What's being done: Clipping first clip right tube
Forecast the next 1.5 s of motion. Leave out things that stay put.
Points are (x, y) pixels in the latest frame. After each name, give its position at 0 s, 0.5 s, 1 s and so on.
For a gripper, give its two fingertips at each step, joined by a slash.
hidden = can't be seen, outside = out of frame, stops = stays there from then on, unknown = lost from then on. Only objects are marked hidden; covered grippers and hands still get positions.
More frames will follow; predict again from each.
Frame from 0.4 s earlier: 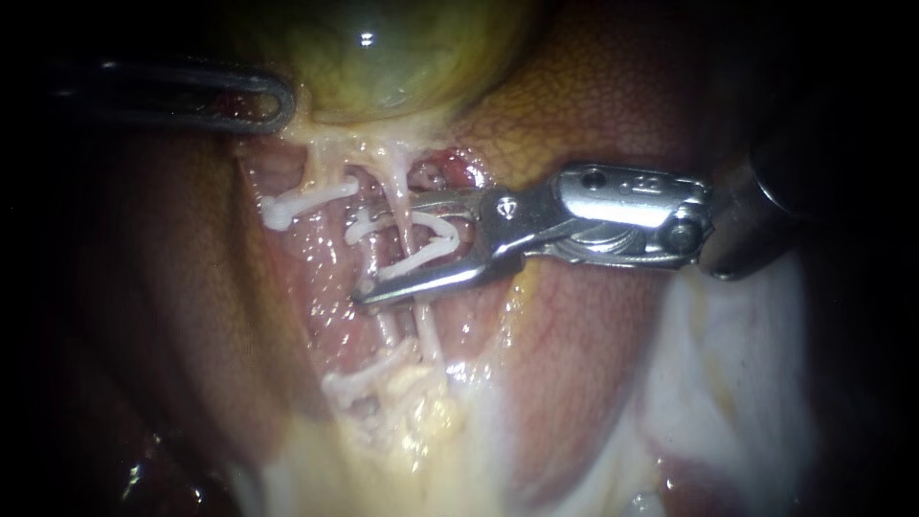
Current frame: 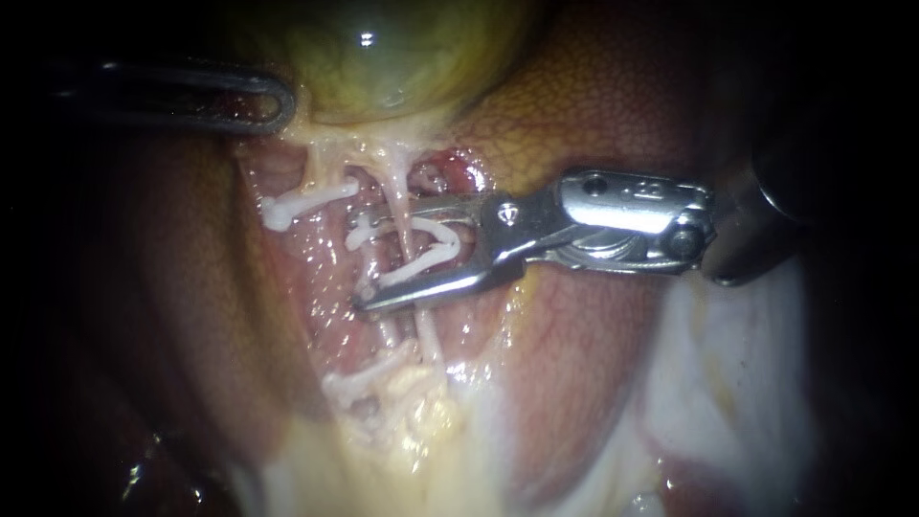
white surgical clip: (408, 254) (415, 304) (411, 358) (408, 372)
right gripper: (350, 225)/(356, 309) (356, 273)/(368, 360) (349, 329)/(372, 418) (342, 358)/(366, 427)

